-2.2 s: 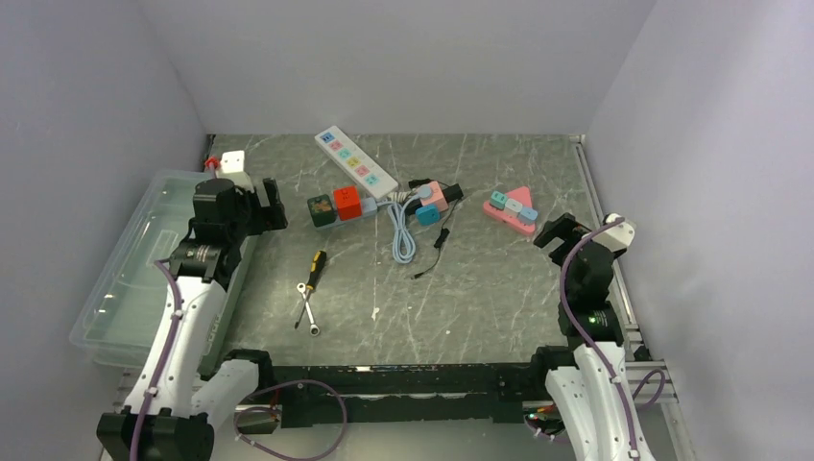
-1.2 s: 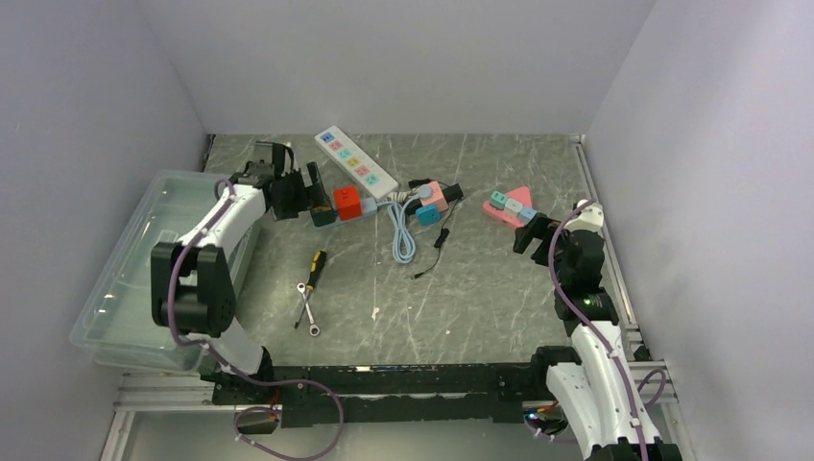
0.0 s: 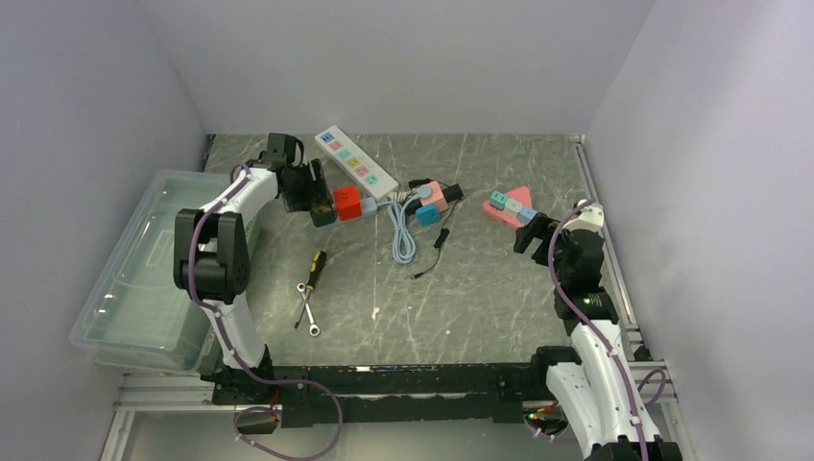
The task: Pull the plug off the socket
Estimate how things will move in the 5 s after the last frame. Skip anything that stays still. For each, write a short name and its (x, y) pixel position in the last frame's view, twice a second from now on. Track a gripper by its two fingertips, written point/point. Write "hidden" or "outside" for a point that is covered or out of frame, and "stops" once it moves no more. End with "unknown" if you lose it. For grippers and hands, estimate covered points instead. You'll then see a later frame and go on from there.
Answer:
red cube plug: (347, 202) (347, 202) (364, 208) (379, 218) (387, 225) (390, 228) hidden (390, 230) hidden (393, 230) hidden
dark green cube plug: (322, 210) (322, 210) (338, 213) (352, 220) (360, 229) (364, 234) stops
light blue power strip: (346, 214) (346, 214) (362, 217) (376, 228) (384, 234) stops
white power strip: (356, 162) (356, 162) (368, 168) (379, 178) stops
coiled light blue cable: (402, 232) (402, 232) (423, 240) (444, 255) (453, 260) stops
pink cube socket with blue plugs: (431, 201) (431, 201) (447, 204) (460, 212) (465, 214) stops
black power adapter: (452, 194) (452, 194) (467, 194) (478, 197) stops
robot's left gripper: (309, 209)/(332, 201) (313, 208)/(333, 203) (330, 211)/(351, 209) (346, 216)/(365, 214) (351, 227)/(376, 225) (348, 229)/(375, 226) (343, 237)/(364, 231) (345, 240)/(365, 234) (347, 240)/(366, 234) (352, 237)/(367, 232) (353, 236)/(366, 232)
robot's right gripper: (520, 229)/(554, 240) (519, 229)/(554, 240) (519, 229)/(553, 240) (512, 231)/(546, 240) (451, 230)/(486, 229) (390, 235)/(426, 231) (381, 235)/(410, 228) (376, 235)/(406, 226) (377, 235)/(402, 228) stops

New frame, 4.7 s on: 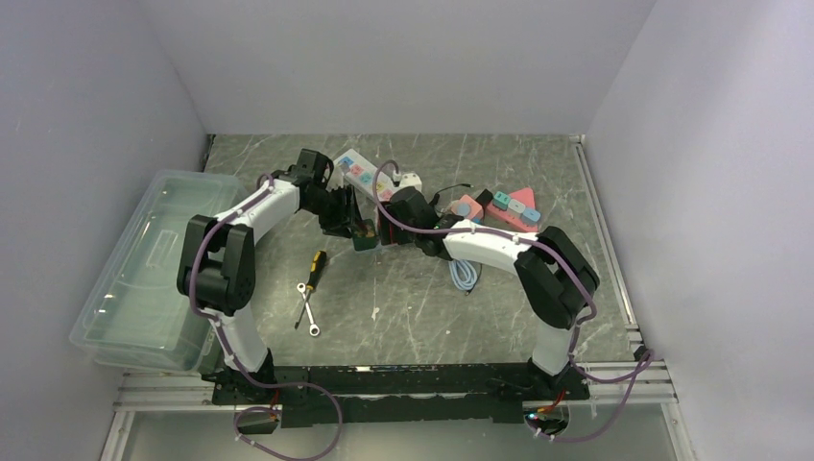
red cube plug: (393, 230) hidden hidden hidden hidden hidden hidden hidden hidden (391, 262) (364, 304)
robot's left gripper: (352, 236)/(367, 232) (354, 237)/(366, 233) (354, 236)/(365, 233) (356, 237)/(366, 233) (356, 236)/(366, 233) (356, 236)/(366, 233) (358, 236)/(367, 233) (358, 236)/(367, 233) (357, 236)/(367, 233) (342, 227)/(368, 224) (310, 208)/(338, 203)
robot's right gripper: (383, 232)/(406, 228) (380, 235)/(403, 230) (382, 233)/(405, 229) (384, 234)/(407, 230) (382, 235)/(405, 230) (386, 233)/(409, 230) (384, 235)/(407, 230) (384, 235)/(408, 230) (389, 228)/(414, 223) (391, 278)/(413, 270) (350, 316)/(369, 309)

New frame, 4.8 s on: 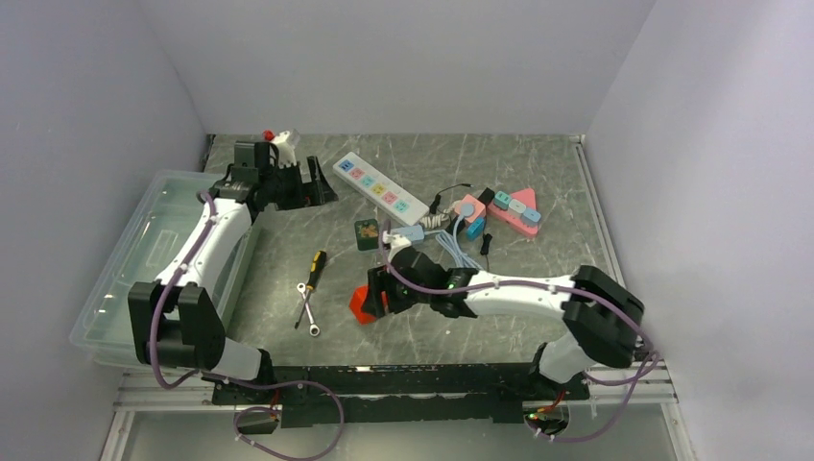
dark green cube plug: (368, 234) (368, 234) (368, 234) (368, 234) (368, 234) (368, 234) (368, 234) (375, 235) (381, 229) (385, 222) (386, 220)
robot's left gripper: (308, 201)/(337, 196) (310, 209)/(339, 203) (310, 209)/(339, 203) (303, 211)/(333, 204) (301, 213)/(332, 205) (305, 215)/(334, 206) (306, 216)/(335, 207) (313, 222)/(340, 211) (326, 225)/(349, 213) (351, 238)/(367, 227) (359, 241)/(371, 229)
robot's right gripper: (363, 308)/(383, 300) (344, 314)/(364, 307) (346, 309)/(374, 297) (359, 256)/(395, 243) (355, 238)/(389, 226) (354, 237)/(383, 226) (355, 237)/(379, 228) (363, 230)/(386, 226) (370, 226)/(392, 223) (376, 214)/(398, 215) (377, 212)/(398, 214)

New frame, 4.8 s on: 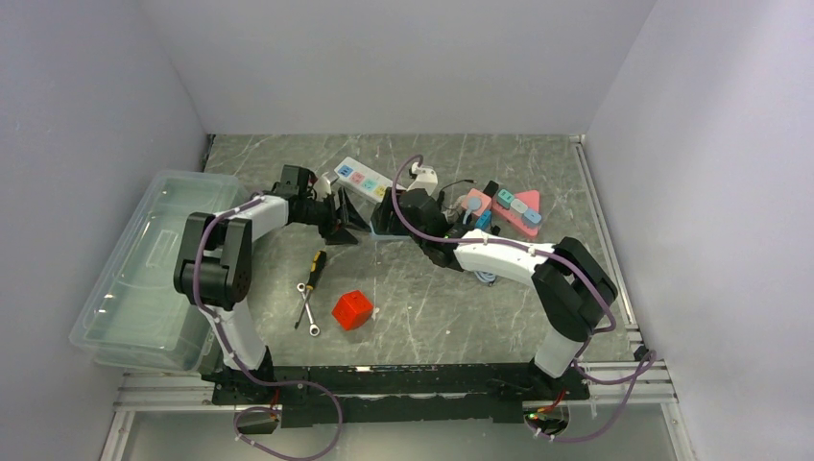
dark green cube plug: (385, 220) (386, 220) (388, 220) (387, 231) (385, 246) (387, 241) (395, 227) (396, 224) (397, 228) (399, 232) (401, 235)
light blue power strip: (403, 233) (404, 233) (404, 233) (405, 239) (406, 249) (405, 250) (408, 242) (410, 242) (410, 245) (412, 249) (413, 253)
robot's left gripper: (358, 241)/(371, 229) (362, 239)/(373, 227) (367, 237)/(374, 227) (365, 241)/(372, 232) (356, 243)/(368, 234) (355, 242)/(368, 232) (341, 204)/(361, 217) (372, 240)/(388, 262) (378, 235)/(392, 252) (383, 242)/(392, 253) (385, 243)/(394, 254)
robot's right gripper: (376, 212)/(398, 214) (377, 211)/(399, 213) (376, 213)/(398, 215) (374, 220)/(397, 220) (372, 243)/(395, 240) (375, 238)/(398, 239) (391, 216)/(411, 221) (390, 214)/(409, 220) (389, 219)/(408, 224) (391, 220)/(410, 225) (397, 221)/(414, 228)

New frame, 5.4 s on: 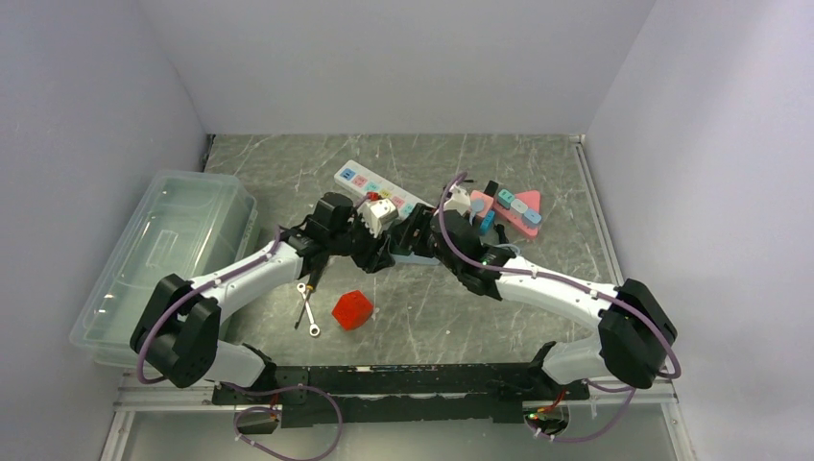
dark green cube plug: (402, 238) (404, 236) (405, 239) (407, 240) (408, 244) (407, 251) (412, 243) (411, 252) (415, 247) stops
light blue power strip: (415, 256) (416, 255) (417, 257) (418, 258) (419, 261) (420, 269) (422, 261) (423, 271) stops
robot's right gripper: (393, 230)/(413, 234) (399, 225)/(417, 232) (397, 229)/(417, 235) (397, 233)/(416, 240) (404, 228)/(421, 236) (398, 243)/(418, 249) (407, 234)/(424, 242) (404, 246)/(424, 253) (411, 236)/(429, 245) (410, 246)/(430, 254) (415, 234)/(432, 244)

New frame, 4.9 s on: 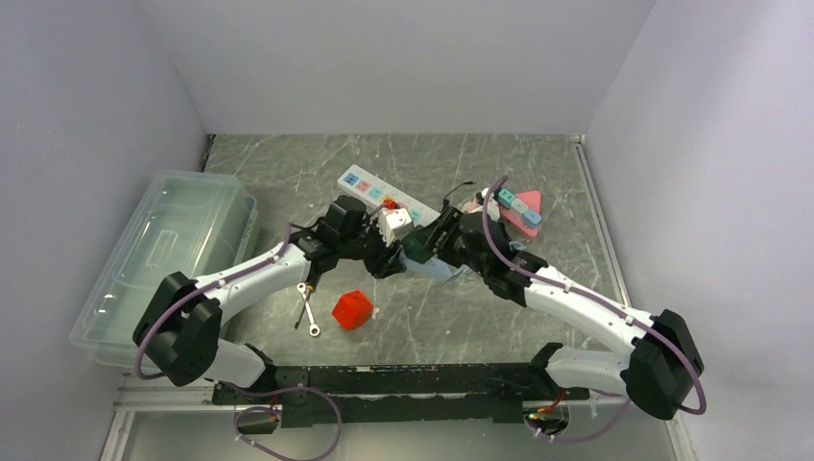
dark green cube plug: (418, 246) (415, 253) (418, 246) (424, 240) (441, 229) (433, 249) (411, 285) (389, 321) (403, 318) stops
light blue power strip: (427, 265) (426, 270) (426, 263) (429, 260) (421, 253) (406, 242) (389, 227) (373, 211) (368, 220) stops
white power strip: (388, 197) (388, 198) (388, 198) (388, 200) (388, 201) (386, 197) (384, 191) (382, 185) stops
coiled light blue cable: (499, 251) (498, 252) (496, 252) (496, 252) (491, 253) (476, 248) (459, 237) (443, 227) stops
pink cube socket with blue plugs: (483, 211) (483, 213) (483, 213) (483, 213) hidden hidden hidden (472, 196) (472, 196) (472, 196) hidden
robot's left gripper: (398, 254)/(404, 267) (394, 261)/(401, 273) (396, 254)/(404, 267) (399, 250)/(407, 263) (400, 247)/(408, 260) (376, 244)/(386, 254) (357, 223)/(368, 228) (347, 220)/(359, 224) (329, 219)/(353, 223) (316, 194)/(346, 200) (308, 194)/(339, 199)
robot's right gripper: (417, 234)/(434, 244) (409, 244)/(429, 252) (415, 233)/(433, 242) (421, 230)/(439, 239) (430, 221)/(447, 232) (447, 217)/(465, 227) (388, 305)/(409, 305) (379, 313)/(400, 314) (380, 296)/(413, 294) (432, 232)/(467, 234) (432, 233)/(465, 232)

